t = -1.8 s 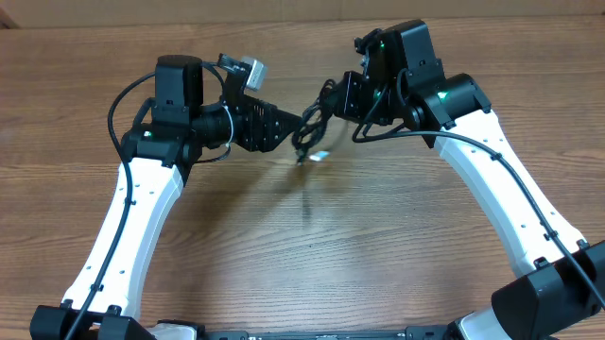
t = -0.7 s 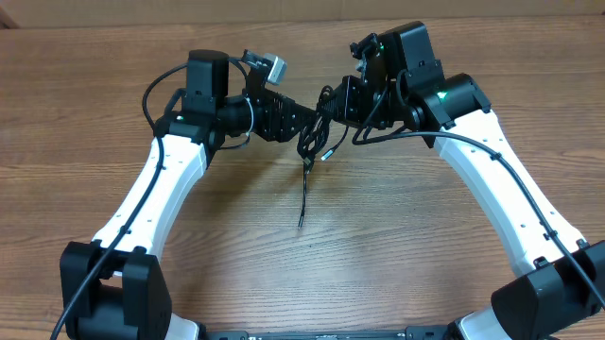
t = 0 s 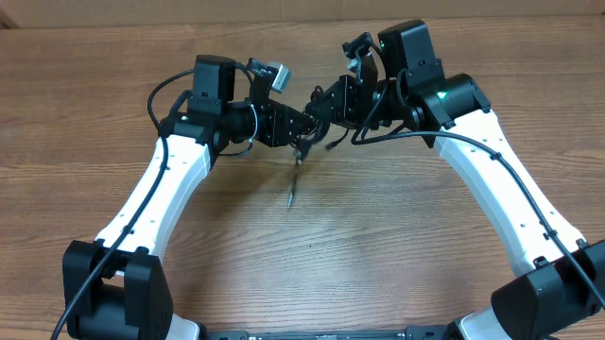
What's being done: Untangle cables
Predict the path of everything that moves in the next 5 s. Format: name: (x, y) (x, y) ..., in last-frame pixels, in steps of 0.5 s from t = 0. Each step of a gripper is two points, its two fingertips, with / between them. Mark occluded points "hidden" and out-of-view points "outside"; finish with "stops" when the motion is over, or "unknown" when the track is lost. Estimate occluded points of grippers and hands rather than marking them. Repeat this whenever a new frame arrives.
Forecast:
tangled black cable bundle: (311, 131) (313, 122) (323, 130) (286, 119) (282, 110) (284, 91) (288, 88) (285, 103) (290, 123) (324, 117) (329, 94)
robot's left gripper: (299, 117)/(310, 121) (303, 119)/(304, 119) (291, 135)/(291, 135) (252, 137)/(252, 137) (256, 127)/(256, 128) (268, 95)/(268, 95) (274, 95)/(274, 95) (252, 108)/(252, 108) (259, 126)/(260, 126) (299, 125)/(299, 126) (302, 92)/(302, 92)
robot's right gripper: (310, 110)/(310, 110) (323, 108)/(323, 108) (385, 91)/(386, 91) (439, 14)/(439, 14) (414, 27)/(443, 42) (317, 61)/(343, 74) (309, 85)/(318, 90) (364, 87)/(364, 87) (440, 28)/(440, 28) (415, 32)/(445, 47) (395, 50)/(425, 61)

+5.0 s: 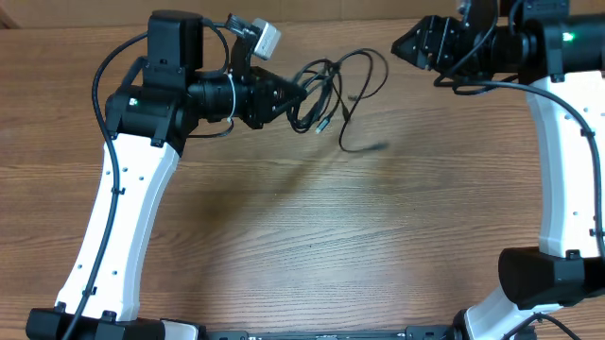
tangled black cable bundle: (329, 94) (293, 86) (303, 84) (295, 79) (295, 111) (285, 131) (285, 162) (285, 161) stops
robot's left gripper: (302, 92)/(302, 92) (275, 84)/(275, 84) (286, 84)/(286, 84) (276, 81)/(277, 81) (279, 115)/(279, 115) (270, 132)/(270, 132) (265, 147)/(284, 153) (249, 152)/(265, 152) (241, 155)/(252, 154) (249, 158)/(256, 158) (248, 158)/(257, 158)
robot's right gripper: (395, 50)/(425, 61) (352, 65)/(383, 75) (308, 83)/(337, 92) (301, 78)/(321, 86) (348, 28)/(362, 39) (369, 85)/(394, 99) (385, 83)/(413, 99) stops

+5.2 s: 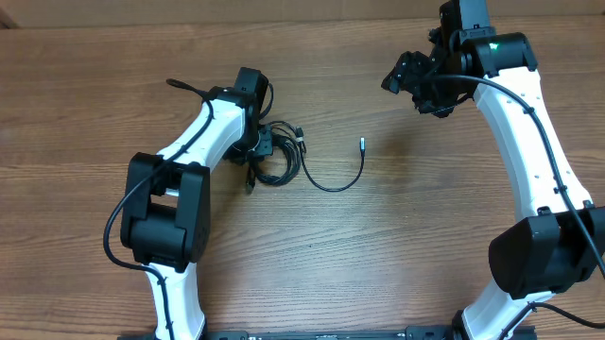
tangled black cable bundle: (285, 157) (288, 148) (285, 100) (292, 103) (303, 111) (314, 114) (325, 117) (328, 118) (326, 118) (325, 118) (324, 109)
robot's left gripper: (250, 158)/(256, 158) (253, 153)/(253, 153) (254, 79)/(254, 79) (269, 90)/(269, 90) (278, 90)/(278, 90) (259, 82)/(259, 82) (243, 82)/(243, 82) (220, 94)/(228, 92) (216, 95)/(226, 92) stops
robot's right gripper: (385, 86)/(414, 101) (372, 88)/(398, 99) (359, 77)/(380, 79) (315, 103)/(333, 90) (326, 102)/(344, 105) (364, 103)/(380, 110) (385, 113)/(402, 119) (335, 129)/(356, 123) (325, 141)/(344, 129) (330, 141)/(337, 137) (338, 147)/(339, 147)

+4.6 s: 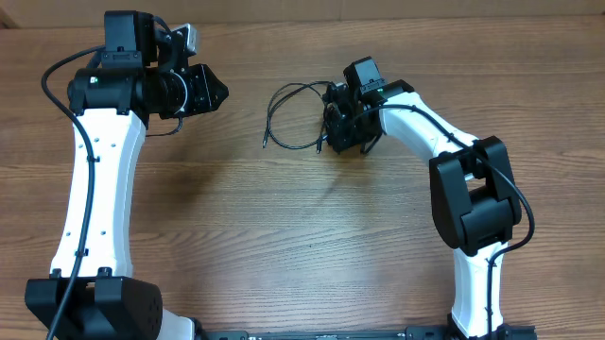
tangled black cable bundle: (325, 118) (323, 106) (322, 94) (320, 86) (320, 89) (320, 92) (311, 109) (303, 124) (296, 120) (278, 107) (277, 103)
robot's left gripper: (216, 95)/(226, 92) (216, 98)/(226, 95) (221, 103)/(223, 102) (242, 91)/(256, 90) (295, 76)/(308, 77) (305, 78)/(314, 77) (310, 88)/(311, 88) (296, 109)/(296, 109) (282, 101)/(282, 101) (265, 90)/(265, 90) (261, 86)/(262, 86)
robot's right gripper: (331, 141)/(337, 138) (335, 138)/(335, 138) (310, 99)/(310, 99) (306, 54)/(306, 54) (308, 50)/(308, 50) (304, 53)/(304, 53) (323, 68)/(323, 68) (347, 52)/(379, 73) (356, 69)/(390, 87) (356, 72)/(391, 94) (356, 73)/(391, 97)

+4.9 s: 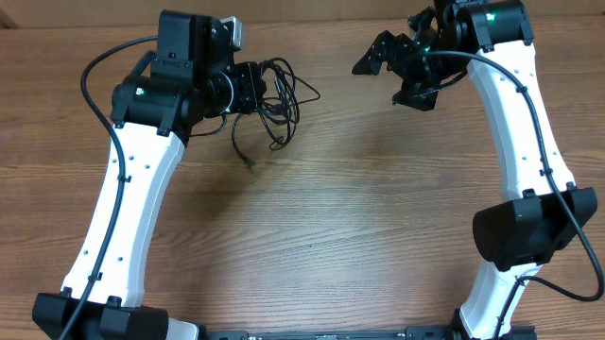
tangled black cable bundle: (277, 103) (277, 103) (278, 104) (278, 104) (279, 105) (280, 106) (286, 103) (294, 99) (301, 96) stops
robot's left gripper: (262, 87)/(262, 87) (262, 85)/(262, 85) (265, 86)/(265, 86) (266, 87)/(267, 87) (266, 87)/(267, 87) (269, 88)/(269, 88) (269, 90)/(270, 90) (282, 73)/(282, 73) (289, 78)/(290, 78) stops
robot's right gripper: (356, 73)/(391, 97) (350, 75)/(386, 100) (345, 78)/(383, 102) (345, 78)/(383, 102) (345, 78)/(383, 102) (345, 77)/(383, 101) (344, 78)/(382, 102) (339, 75)/(376, 99) stops

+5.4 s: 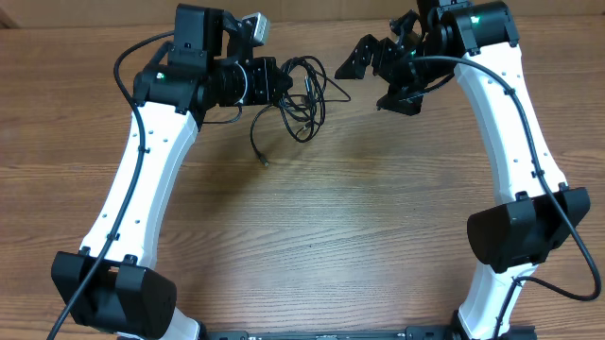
tangled black cable bundle: (300, 99) (300, 100) (300, 101) (298, 100) (286, 95) (268, 88) (260, 82) (256, 75) (258, 72) (254, 72) (253, 75)
robot's left gripper: (289, 82)/(289, 82) (289, 82)/(289, 82) (289, 84)/(289, 84) (288, 84)/(288, 84) (270, 77)/(270, 77) (248, 70)/(248, 70) (244, 62)/(244, 62) (236, 57)/(237, 57) (241, 53)/(241, 53) stops
robot's right gripper: (339, 78)/(376, 103) (339, 78)/(376, 103) (340, 79)/(376, 105) (340, 81)/(377, 105) (338, 75)/(375, 95) (308, 73)/(345, 88) (289, 74)/(323, 90) (280, 63)/(306, 80) (244, 83)/(264, 100) (243, 70)/(259, 87) (260, 66)/(272, 79)

